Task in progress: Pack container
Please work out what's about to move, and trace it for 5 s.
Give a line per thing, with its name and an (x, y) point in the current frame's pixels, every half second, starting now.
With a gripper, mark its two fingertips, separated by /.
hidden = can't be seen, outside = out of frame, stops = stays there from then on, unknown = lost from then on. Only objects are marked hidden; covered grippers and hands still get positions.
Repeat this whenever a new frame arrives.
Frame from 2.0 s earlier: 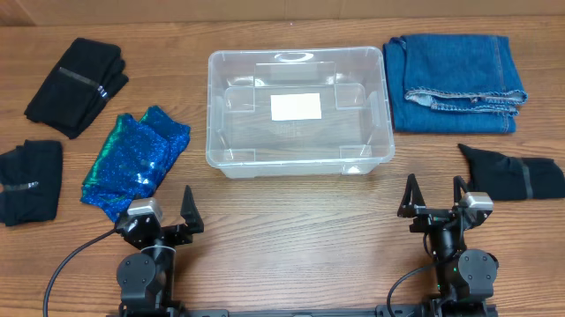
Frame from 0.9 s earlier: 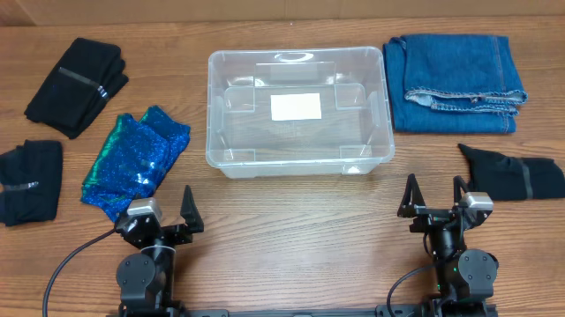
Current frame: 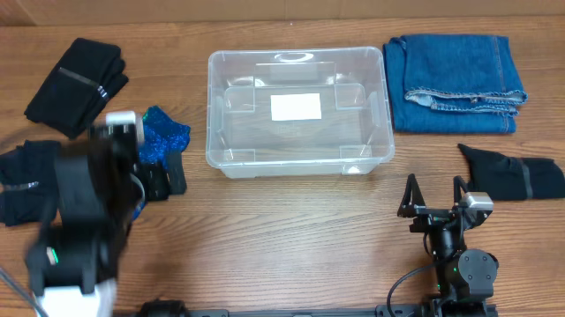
blue-green sequin garment: (135, 161) (135, 161) (135, 161) (135, 161) (135, 161) (135, 161) (136, 160) (145, 139) (165, 102) (186, 74) (239, 61)
robot's left gripper: (123, 157)/(178, 153) (134, 136)/(184, 136) (144, 148)/(186, 147) (152, 137)/(191, 145) (150, 132)/(185, 141) (157, 134)/(185, 140) (173, 141)/(174, 141) (162, 105)/(162, 105) (146, 59)/(146, 59) (166, 24)/(166, 24) outside

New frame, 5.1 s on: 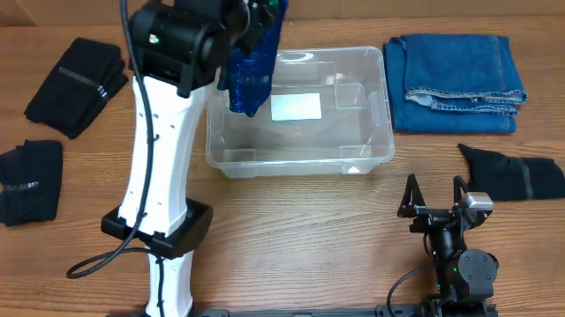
blue-green sequin garment: (253, 60) (254, 80) (273, 90) (302, 107) (300, 130) (300, 130) (300, 130) (298, 128) (292, 113) stops
robot's left gripper: (250, 1)/(250, 1) (262, 37)/(263, 37) (285, 55)/(285, 55) (307, 42)/(292, 78) (317, 70)/(319, 84) (295, 111)/(312, 129) (298, 119)/(313, 136) (290, 110)/(304, 128) (277, 80)/(289, 102) (266, 53)/(294, 91) (97, 43)/(149, 56)

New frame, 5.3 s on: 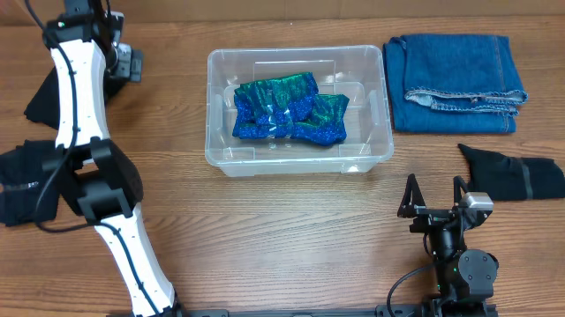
large folded black garment: (77, 87) (77, 87) (77, 87) (75, 87) (82, 92) (126, 71) (181, 79) (236, 95) (291, 111) (291, 126) (291, 135)
robot's left gripper: (93, 68)/(136, 73) (89, 55)/(130, 69) (95, 70)/(133, 84) (102, 79)/(113, 83) (110, 82)/(112, 82) (114, 32)/(116, 33) (254, 42)/(254, 43) (288, 83)/(288, 85) (300, 107)/(300, 109) (306, 97)/(303, 120) (307, 110)/(307, 110)

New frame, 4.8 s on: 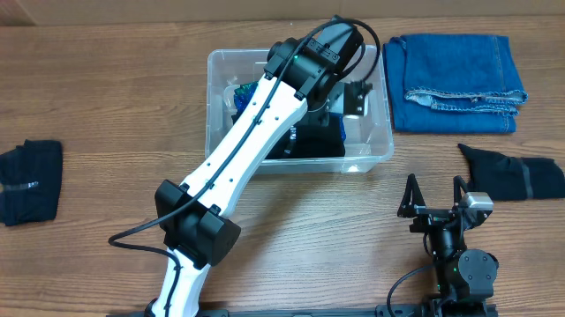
small folded black garment: (30, 181) (30, 181) (30, 181) (30, 181) (30, 181) (30, 181) (30, 181) (30, 181) (30, 181) (30, 181) (97, 107)
robot's left gripper: (312, 102)/(312, 109) (307, 135)/(307, 135) (300, 151)/(300, 151) (293, 112)/(294, 112) (171, 89)/(184, 89) (75, 122)/(92, 117) (37, 178)/(63, 162) (33, 158)/(66, 148) (37, 165)/(66, 159) (56, 161)/(56, 161) (90, 88)/(91, 87)

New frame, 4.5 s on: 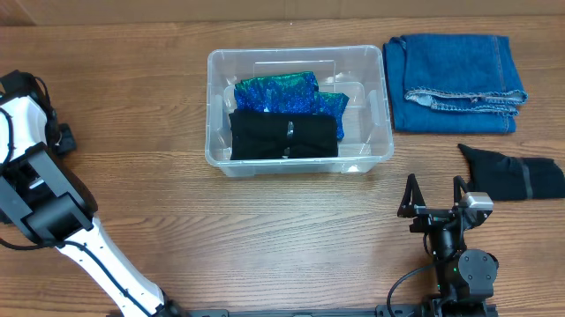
small folded black garment: (30, 181) (97, 107) (177, 49) (261, 41) (337, 51) (370, 86) (370, 97) (366, 100) (365, 97) (360, 105) (352, 113)
robot's left gripper: (56, 161)/(56, 161) (90, 88)/(91, 87) (163, 9)/(163, 9) (253, 5)/(253, 5) (335, 43)/(335, 43) (375, 68)/(375, 68) (379, 79)/(379, 79) (370, 78)/(370, 78) (374, 71)/(374, 70) (365, 75)/(365, 75) (344, 100)/(367, 71)

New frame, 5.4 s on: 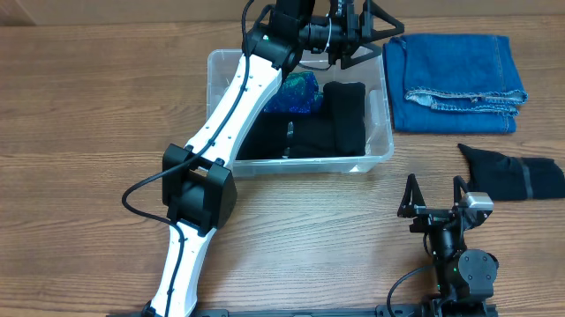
black garment with tape band: (513, 175) (513, 175) (513, 175) (513, 175) (513, 175) (513, 175) (513, 175) (514, 168) (515, 160) (516, 152) (463, 84)
robot's left gripper: (379, 50)/(400, 28) (313, 37)/(357, 33) (162, 54)/(219, 60) (96, 88)/(147, 78) (64, 103)/(114, 87) stops
robot's right gripper: (411, 176)/(456, 178) (412, 176)/(456, 178) (412, 176)/(456, 178) (412, 176)/(456, 178) (419, 173)/(465, 178) (472, 92)/(528, 109) (498, 121)/(525, 159) (500, 152)/(511, 186) (492, 183)/(493, 186) (503, 162)/(504, 163) (401, 98)/(403, 97)

